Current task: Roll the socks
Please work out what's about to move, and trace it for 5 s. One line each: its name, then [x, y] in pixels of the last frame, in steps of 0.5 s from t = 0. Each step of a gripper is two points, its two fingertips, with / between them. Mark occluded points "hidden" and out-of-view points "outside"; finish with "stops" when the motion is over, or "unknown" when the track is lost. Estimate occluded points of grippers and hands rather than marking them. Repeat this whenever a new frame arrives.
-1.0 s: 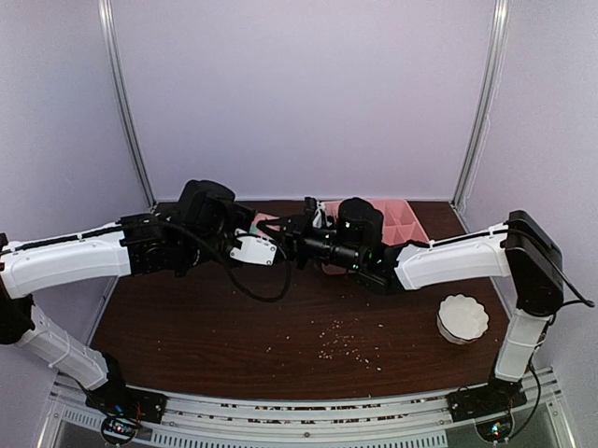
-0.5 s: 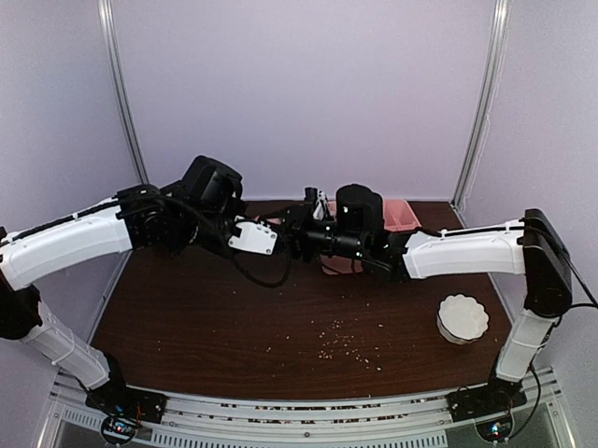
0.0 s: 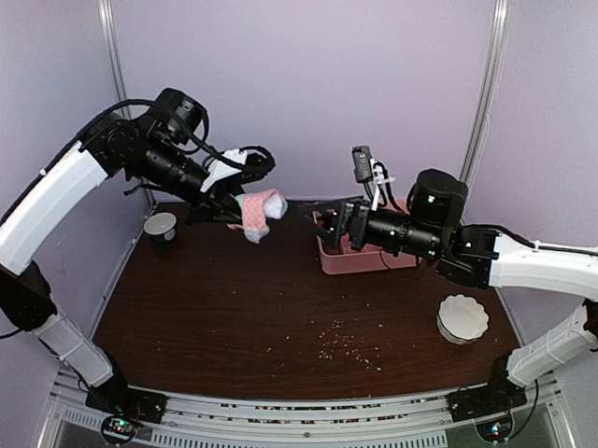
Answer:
pink, white and teal rolled socks: [259, 214] [261, 230] [261, 229] [271, 231] [311, 215] [329, 223] [345, 232] [352, 237] [354, 240] stops
robot's left gripper: [254, 214]/[252, 220] [263, 237]/[261, 242] [259, 242]/[257, 246] [254, 247]/[251, 252] [253, 230]/[245, 266] [170, 215]/[188, 238] [166, 224]/[184, 249] [167, 224]/[185, 249] [168, 226]/[186, 250] [169, 227]/[186, 251] [164, 229]/[182, 254]
robot's right gripper: [297, 211]/[317, 206] [268, 245]/[284, 206] [246, 242]/[279, 206] [262, 235]/[265, 230] [314, 215]/[318, 212] [360, 221]/[365, 219] [352, 223]/[356, 221] [359, 229]/[363, 227] [361, 231]/[365, 229] [358, 239]/[361, 237] [347, 247]/[364, 237]

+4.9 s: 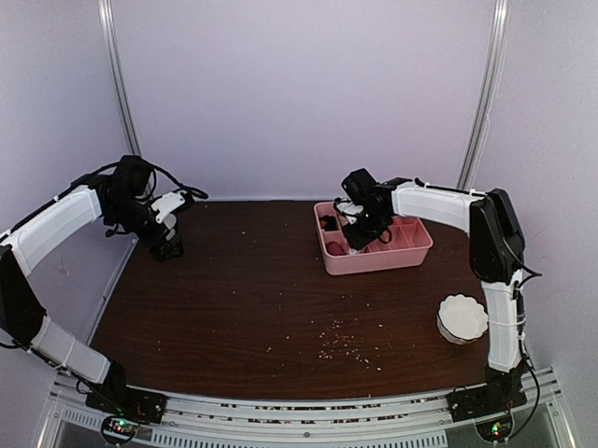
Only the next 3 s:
robot's left gripper: [164, 229]/[182, 254] [162, 228]/[180, 253] [161, 230]/[180, 255] [160, 229]/[179, 254] [147, 223]/[170, 245] [139, 238]/[166, 249] [136, 251]/[166, 259]
robot's right gripper: [350, 245]/[361, 239] [334, 227]/[362, 214] [339, 229]/[349, 227] [333, 241]/[344, 239] [329, 231]/[357, 229] [384, 215]/[416, 212] [448, 242]/[484, 244]

